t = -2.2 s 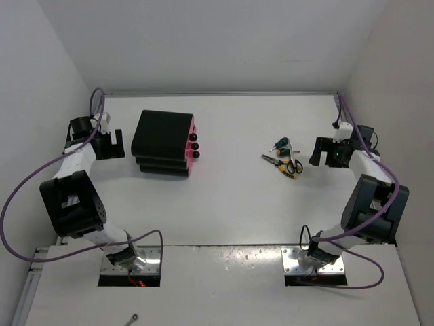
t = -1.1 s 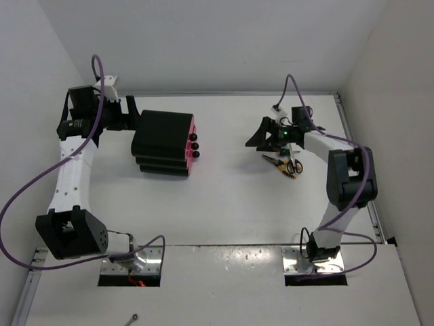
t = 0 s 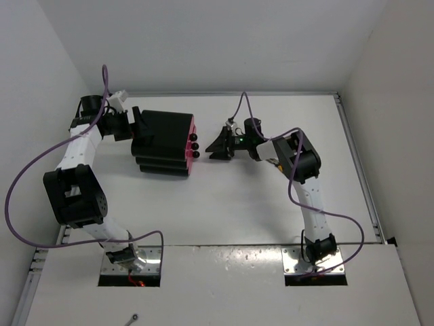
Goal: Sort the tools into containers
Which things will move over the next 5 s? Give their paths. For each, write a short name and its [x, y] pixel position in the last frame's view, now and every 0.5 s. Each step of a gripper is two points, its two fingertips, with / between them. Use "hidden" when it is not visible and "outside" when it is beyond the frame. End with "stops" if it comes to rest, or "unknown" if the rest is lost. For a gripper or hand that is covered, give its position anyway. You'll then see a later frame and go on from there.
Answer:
pink bottom drawer: [172, 153] [172, 153] [172, 153] [189, 154] [197, 155] stops
green stubby screwdriver: hidden hidden hidden hidden hidden [280, 144] [280, 144] [280, 144] [280, 144] [277, 146] [259, 140]
robot's right gripper: [206, 151]/[210, 157] [196, 152]/[199, 158] [195, 155]/[197, 158] [212, 155]/[213, 158] [222, 153]/[226, 159] [256, 134]/[266, 134] [280, 140]/[292, 139] [278, 139]/[291, 137] [277, 145]/[290, 144] [274, 143]/[281, 143] [261, 138]/[267, 138]

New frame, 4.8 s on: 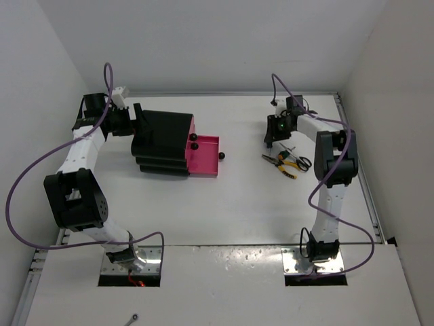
green stubby screwdriver: [269, 144] [235, 133] [215, 137] [207, 146] [205, 151] [211, 148] stops
green screwdriver with orange cap: [285, 154] [285, 154] [285, 154] hidden hidden [285, 154] [285, 154] [285, 154] [284, 153] [281, 152] [272, 153]
robot's right gripper: [266, 141]/[272, 140] [233, 126]/[237, 125] [211, 135]/[215, 134] [201, 142]/[206, 141] [204, 142]/[213, 140] [256, 131]/[265, 129] [271, 148]/[281, 151] [276, 150]/[287, 157] [278, 154]/[288, 160] [279, 151]/[285, 154] [267, 155]/[273, 157]

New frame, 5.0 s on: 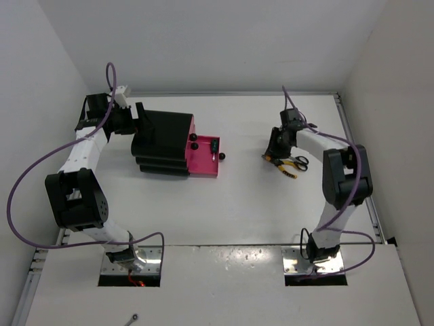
pink bottom drawer: [199, 155] [199, 155] [199, 155] [199, 155] [199, 155] [199, 155] [199, 155] [199, 155] [197, 155] [187, 155] [176, 154]
green stubby screwdriver: [214, 147] [214, 147] hidden hidden [214, 147] [214, 147] [214, 147] [214, 147] [212, 147] [204, 147] hidden
green screwdriver with orange cap: [271, 153] [235, 156] [212, 157] [207, 159] [207, 162] [208, 161] [208, 161] [208, 161] [206, 161] [196, 161] hidden
robot's right gripper: [267, 155]/[273, 157] [236, 162]/[240, 159] [212, 160]/[215, 158] [206, 162]/[211, 160] [214, 146]/[221, 144] [229, 155]/[231, 158] [229, 157]/[231, 161] [226, 156]/[229, 160] [219, 157]/[222, 161] [210, 157]/[212, 160] [198, 156]/[200, 159]

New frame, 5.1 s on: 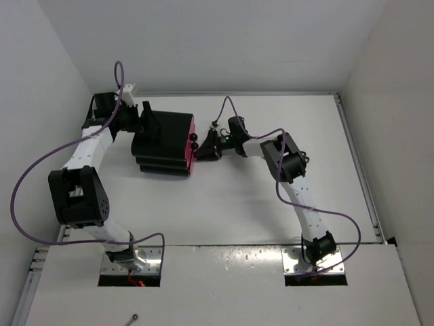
pink middle drawer: [169, 144] [169, 144] [169, 144] [169, 144] [169, 144] [175, 144] [188, 145] [197, 147] [200, 147] stops
robot's right gripper: [195, 155]/[197, 159] [195, 155]/[198, 160] [211, 145]/[213, 152] [199, 139]/[200, 147] [194, 143]/[196, 149] [196, 145]/[197, 148] [215, 147]/[216, 151] [221, 151]/[222, 154] [224, 150]/[225, 158] [234, 145]/[237, 152] [272, 146]/[275, 145]

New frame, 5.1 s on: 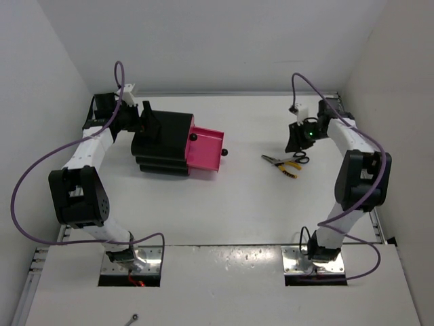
black-handled scissors: [293, 160] [293, 160] [293, 160] [293, 160] [293, 160] [292, 160] [292, 161] [275, 149] [243, 132] [227, 136] [216, 145]
robot's right gripper: [286, 151]/[290, 149] [314, 156]/[317, 150] [308, 153]/[310, 146] [301, 157]/[302, 149] [303, 160]/[302, 152] [298, 162]/[298, 156] [299, 163]/[299, 161] [290, 152]/[290, 150] [249, 130]/[250, 129] [233, 144]/[234, 143] [223, 150]/[224, 149]

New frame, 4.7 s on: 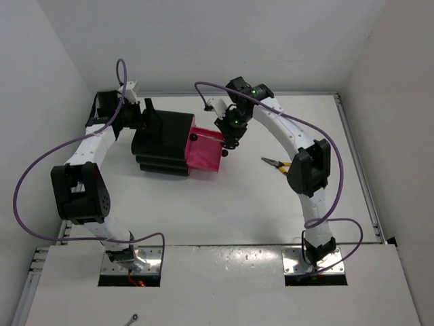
pink middle drawer: [201, 147] [201, 147] [201, 147] [201, 148] [202, 149] [202, 149] [202, 149] [202, 149] [200, 148] [189, 145] [177, 143]
black-handled scissors: [221, 141] [210, 148] [202, 142] [206, 150] [207, 151] [207, 151] [207, 151] [207, 151] [206, 151] [195, 148] hidden
robot's right gripper: [228, 145]/[229, 144] [218, 152]/[219, 150] [208, 146]/[210, 145] [210, 154]/[212, 153] [202, 143]/[210, 139] [231, 140]/[236, 140] [227, 152]/[229, 157] [227, 152]/[229, 158] [226, 152]/[227, 156] [215, 149]/[215, 152] [200, 145]/[201, 147]

